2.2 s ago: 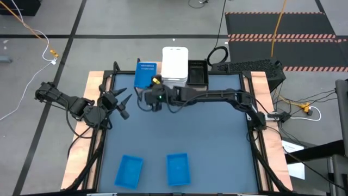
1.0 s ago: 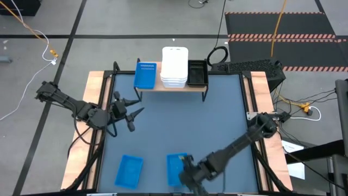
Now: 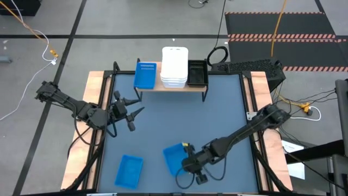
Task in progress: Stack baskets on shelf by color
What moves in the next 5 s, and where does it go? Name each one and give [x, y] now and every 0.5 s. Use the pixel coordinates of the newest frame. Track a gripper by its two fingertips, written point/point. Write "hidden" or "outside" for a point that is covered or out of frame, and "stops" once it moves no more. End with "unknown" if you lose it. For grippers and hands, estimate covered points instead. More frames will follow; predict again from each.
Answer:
blue plastic basket: [177, 159] [165, 144] [147, 112] [145, 75] [143, 71] [145, 71] [147, 76] stops
robot's left gripper: [142, 100]/[145, 107] [139, 98]/[143, 105] [130, 92]/[134, 98] [123, 88]/[128, 94] [122, 87]/[127, 92] [122, 87]/[127, 92] [122, 87]/[127, 92] [122, 87]/[127, 92] [122, 87]/[127, 93] [123, 88]/[128, 94] [134, 102]/[137, 108]
robot's right gripper: [186, 172]/[185, 172] [177, 154]/[177, 154] [155, 122]/[155, 122] [148, 83]/[148, 83] [146, 82]/[146, 82] [148, 81]/[148, 81] [148, 83]/[148, 79] [150, 83]/[151, 78] [150, 95]/[150, 91] [138, 140]/[138, 134] [136, 178]/[134, 168]

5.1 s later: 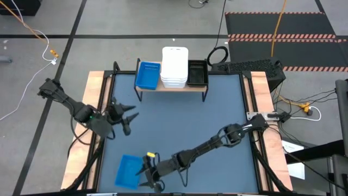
blue plastic basket: [129, 171] [128, 171] [127, 170] [127, 170] [127, 170] [127, 169] [128, 168] [128, 166] [130, 146] [135, 103] [143, 66]
robot's left gripper: [136, 107]/[139, 113] [138, 125]/[140, 132] [137, 123]/[139, 130] [137, 122]/[139, 130] [134, 145]/[133, 150] [124, 178]/[123, 181] [126, 185]/[125, 191] [125, 178]/[124, 182] [128, 159]/[128, 159] [137, 118]/[137, 118] [145, 80]/[145, 80]
robot's right gripper: [137, 183]/[134, 174] [138, 180]/[135, 172] [136, 193]/[132, 184] [137, 184]/[133, 176] [137, 181]/[133, 173] [147, 167]/[146, 159] [160, 150]/[162, 141] [170, 145]/[172, 135] [186, 137]/[188, 131] [203, 120]/[205, 117] [207, 117]/[207, 115]

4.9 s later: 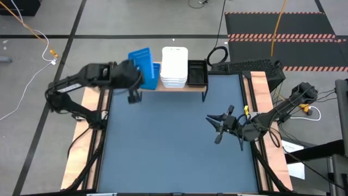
blue plastic basket: [141, 65] [147, 69] [150, 73] stops
robot's left gripper: [144, 82]/[144, 82] [146, 81]/[146, 81] [146, 84]/[146, 85] [148, 77]/[148, 85] [139, 70]/[143, 78] [143, 83]/[145, 88] [142, 90]/[143, 94] [141, 92]/[142, 95] [140, 96]/[141, 99] [142, 99]/[142, 103] [142, 99]/[142, 103]
robot's right gripper: [207, 117]/[208, 115] [206, 119]/[207, 117] [206, 120]/[206, 118] [206, 120]/[206, 119] [205, 118]/[206, 116] [220, 106]/[220, 104] [227, 115]/[227, 113] [222, 123]/[221, 121] [219, 120]/[219, 118] stops

